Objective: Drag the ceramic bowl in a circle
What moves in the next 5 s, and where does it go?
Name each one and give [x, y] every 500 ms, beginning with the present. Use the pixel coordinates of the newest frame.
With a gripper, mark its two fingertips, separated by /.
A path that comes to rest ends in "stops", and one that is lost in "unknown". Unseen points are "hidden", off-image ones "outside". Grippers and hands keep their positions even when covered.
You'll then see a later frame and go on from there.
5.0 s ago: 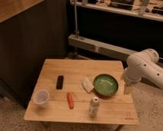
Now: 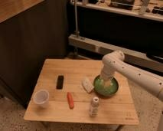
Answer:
robot's right gripper: [104, 86]/[99, 77] [99, 84]/[95, 77] [97, 78]/[97, 77] [100, 77]/[100, 76] [100, 73]/[99, 72] [104, 75]/[100, 68] [114, 87]/[105, 73] [118, 92]/[110, 81] [116, 94]/[105, 81] [114, 100]/[102, 87] [113, 99]/[105, 90]

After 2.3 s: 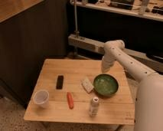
green ceramic bowl: [106, 85] [106, 85] [106, 85] [106, 85] [106, 85] [106, 85] [105, 85] [104, 84] [102, 84] [101, 83] [100, 83]
white rectangular sponge: [88, 85] [88, 85] [88, 85] [88, 85] [88, 85] [88, 85] [87, 85] [85, 85] [84, 86] [83, 86] [81, 87]
robot's right gripper: [103, 73]/[101, 70] [109, 81]/[102, 70] [119, 91]/[108, 78] [116, 92]/[107, 80] [114, 98]/[103, 85] [114, 100]/[103, 89] [111, 96]/[107, 92] [108, 93]/[105, 91] [103, 90]/[100, 88] [95, 82]/[92, 80] [94, 79]/[91, 77]

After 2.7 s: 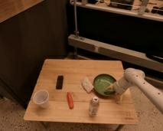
green ceramic bowl: [106, 85] [104, 85] [103, 84] [102, 84] [101, 83] [99, 82] [98, 82] [97, 81] [96, 80] [94, 80] [93, 79]
white rectangular sponge: [88, 85] [86, 85] [85, 86] [84, 86] [82, 86] [81, 87] [80, 87] [78, 87] [77, 88] [75, 88] [74, 88]
robot's right gripper: [113, 99]/[105, 90] [110, 96]/[108, 93] [104, 92]/[102, 89] [99, 87]/[96, 85] [95, 82]/[92, 80] [94, 78]/[92, 77] [97, 79]/[94, 77] [97, 79]/[94, 77] [99, 79]/[96, 77] [101, 80]/[98, 78] [103, 84]/[100, 82]

